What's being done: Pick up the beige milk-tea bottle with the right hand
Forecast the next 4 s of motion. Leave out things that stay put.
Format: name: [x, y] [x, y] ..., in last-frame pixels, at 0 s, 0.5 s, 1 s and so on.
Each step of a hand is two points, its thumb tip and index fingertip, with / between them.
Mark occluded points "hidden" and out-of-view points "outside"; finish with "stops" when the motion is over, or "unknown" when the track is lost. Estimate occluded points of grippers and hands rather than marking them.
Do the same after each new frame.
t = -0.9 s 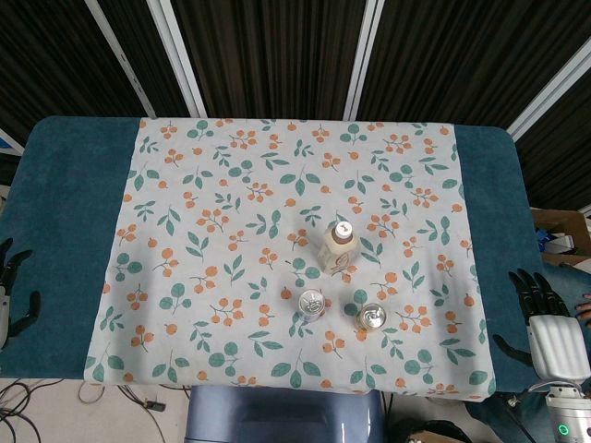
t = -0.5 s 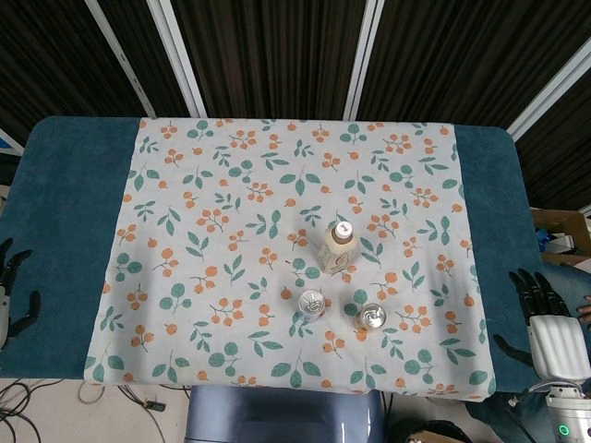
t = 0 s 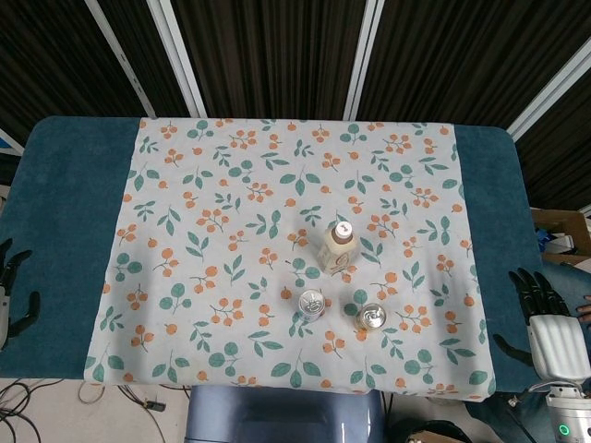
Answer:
beige milk-tea bottle: [338, 248] [338, 248] [338, 248] [338, 248] [338, 248] [338, 246] [347, 243] [407, 220] [471, 234]
right robot hand: [493, 335]/[509, 272] [471, 326]/[481, 263] [411, 288]/[416, 225] [360, 272]/[365, 211] [332, 268]/[337, 209] [329, 259]/[325, 225] [338, 257]/[335, 226] [394, 236]/[392, 207] [452, 250]/[451, 221]

